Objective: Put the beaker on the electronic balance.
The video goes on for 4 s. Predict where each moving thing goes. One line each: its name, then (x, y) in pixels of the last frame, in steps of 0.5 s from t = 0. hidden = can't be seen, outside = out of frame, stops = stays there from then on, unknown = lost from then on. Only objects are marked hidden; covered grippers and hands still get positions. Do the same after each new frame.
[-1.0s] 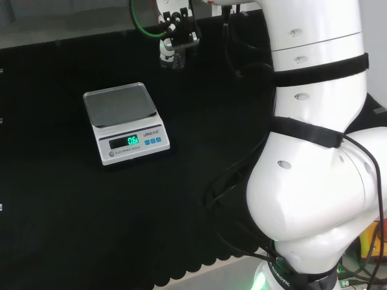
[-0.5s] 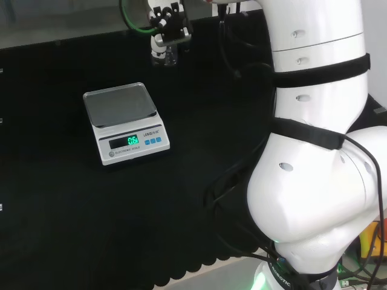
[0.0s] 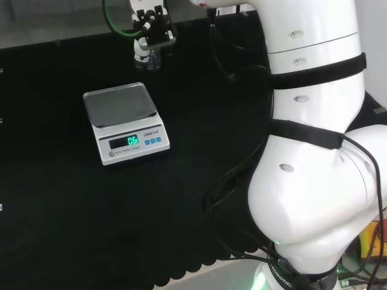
clear glass beaker: (151, 56) (129, 64) (118, 76) (117, 87) (122, 96) (115, 92) stops
robot's hand: (142, 58) (120, 67) (106, 80) (106, 90) (112, 102) (98, 86) (100, 93) (104, 70) (116, 57)

